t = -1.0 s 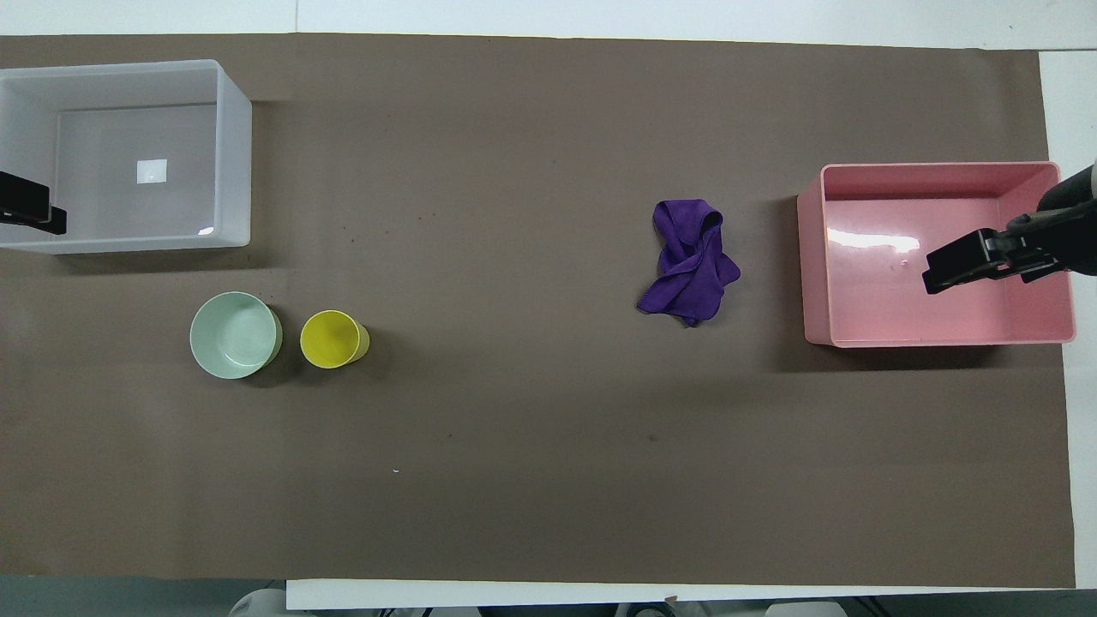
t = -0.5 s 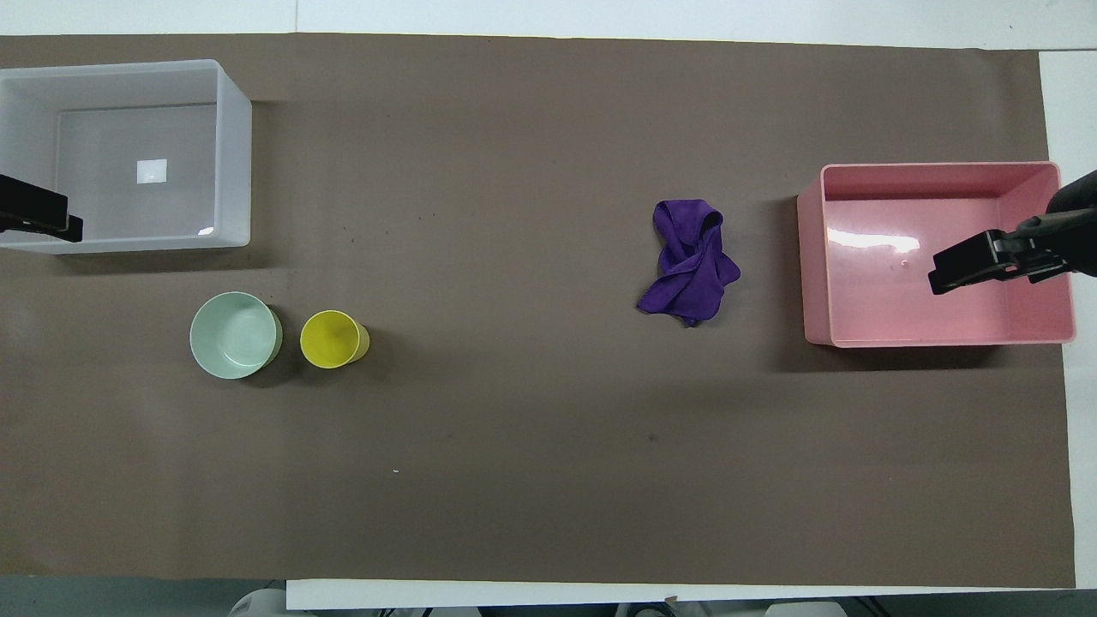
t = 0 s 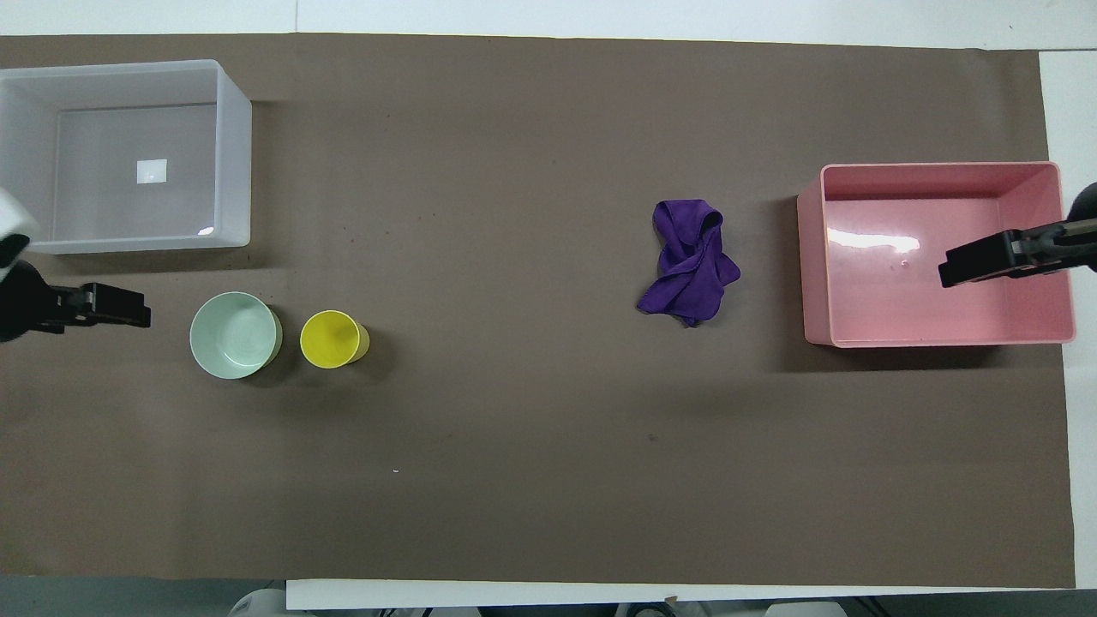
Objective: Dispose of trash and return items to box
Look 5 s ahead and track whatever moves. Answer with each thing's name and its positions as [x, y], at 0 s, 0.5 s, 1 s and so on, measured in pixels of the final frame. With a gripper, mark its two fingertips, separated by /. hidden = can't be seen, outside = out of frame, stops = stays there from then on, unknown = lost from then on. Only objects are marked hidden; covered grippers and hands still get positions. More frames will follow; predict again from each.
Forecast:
pale green bowl: [235, 334] [235, 334] [234, 334] [201, 324] [137, 245] [148, 186] [163, 156] stops
purple cloth: [689, 262] [689, 262] [689, 262] [689, 262] [725, 255] [808, 240] [892, 240] [898, 260] [869, 271] stops
robot's left gripper: [131, 305]/[49, 311] [209, 353]/[143, 359] [226, 349]/[206, 351] [186, 341]/[183, 341] [84, 230]/[81, 231] [115, 177]/[112, 178] [134, 169]/[131, 170] [120, 139]/[69, 155] [277, 269]/[209, 284] [323, 341]/[268, 354] [303, 332]/[301, 332]
robot's right gripper: [1048, 267]/[954, 278] [831, 214]/[755, 227] [740, 224]/[678, 235] [722, 245]/[679, 253] [706, 244]/[702, 244] [781, 222]/[776, 222] [919, 227]/[914, 228] [899, 253]/[894, 254] [920, 242]/[870, 249] [912, 226]/[843, 234] [878, 231]/[805, 238]

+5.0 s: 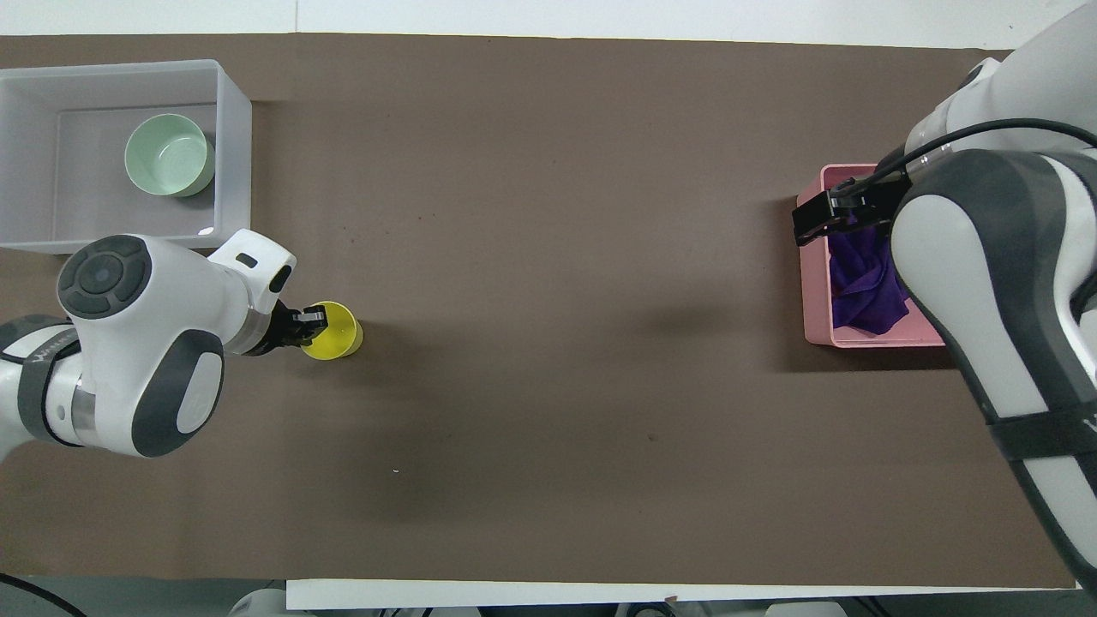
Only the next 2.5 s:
yellow cup: [331, 331] [193, 217] [136, 173] [141, 165] [148, 160] [149, 161]
robot's left gripper: [305, 336]/[301, 337] [158, 214]/[156, 216] [94, 191]/[92, 193] [115, 182]/[114, 184] [123, 174]/[122, 176] [86, 134]/[43, 170]
robot's right gripper: [875, 230]/[802, 238] [953, 241]/[870, 251] [990, 273]/[908, 287] stops

